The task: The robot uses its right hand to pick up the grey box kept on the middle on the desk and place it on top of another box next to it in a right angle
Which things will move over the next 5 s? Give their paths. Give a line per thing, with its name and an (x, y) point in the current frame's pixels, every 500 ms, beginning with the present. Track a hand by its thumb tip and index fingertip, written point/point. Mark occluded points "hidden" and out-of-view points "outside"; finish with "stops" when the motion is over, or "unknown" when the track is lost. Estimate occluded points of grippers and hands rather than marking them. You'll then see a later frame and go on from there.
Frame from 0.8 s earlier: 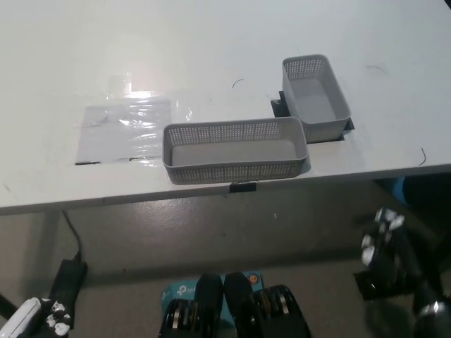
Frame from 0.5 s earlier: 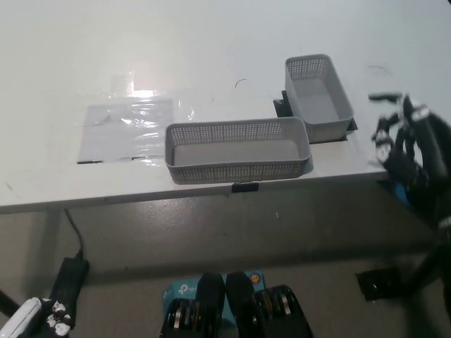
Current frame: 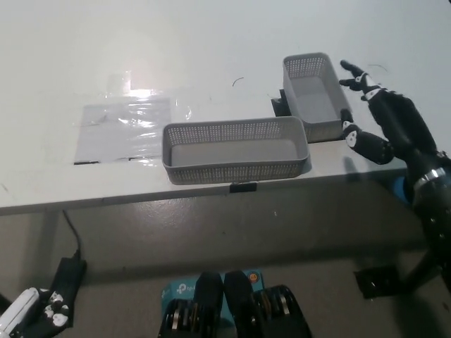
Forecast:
grey perforated plastic box: (316, 97) (316, 97) (316, 97) (316, 97) (323, 97) (323, 93) (323, 91) (329, 96) (342, 96) (348, 74) (301, 57)
left robot hand: (56, 294)/(46, 292) (56, 295)/(46, 292) (56, 294)/(47, 291) (53, 291)/(45, 289) (48, 297)/(42, 295) (44, 293)/(37, 290) (41, 290)/(33, 287) (38, 293)/(30, 290) (36, 298)/(29, 296) stops
right robot hand: (345, 111)/(342, 63) (334, 106)/(321, 67) (317, 104)/(300, 66) (319, 133)/(301, 100) (335, 139)/(319, 110) (320, 130)/(308, 110) (309, 124)/(300, 111) (314, 122)/(308, 109) (324, 108)/(322, 94) (331, 84)/(328, 71) (285, 74)/(280, 61)

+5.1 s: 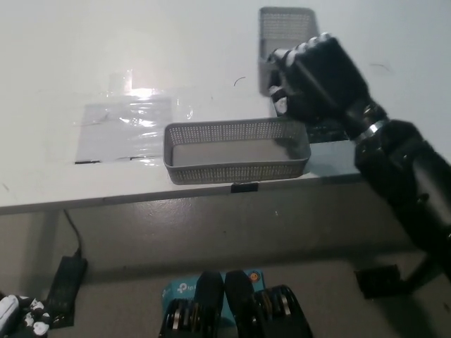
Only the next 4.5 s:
grey perforated plastic box: (290, 54) (249, 109) (257, 116) (254, 127) (255, 133) (284, 121) (277, 124) (274, 127) stops
left robot hand: (36, 301)/(29, 299) (38, 301)/(31, 297) (40, 296)/(33, 293) (41, 293)/(34, 290) (42, 293)/(35, 290) (42, 297)/(35, 294) (44, 303)/(37, 300) (51, 306)/(42, 303) stops
right robot hand: (274, 73)/(268, 60) (238, 131)/(230, 118) (244, 143)/(235, 131) (241, 160)/(231, 148) (240, 177)/(221, 148) (263, 180)/(231, 127) (265, 196)/(229, 137) (252, 198)/(208, 134) (312, 165)/(290, 76) (348, 146)/(340, 41)

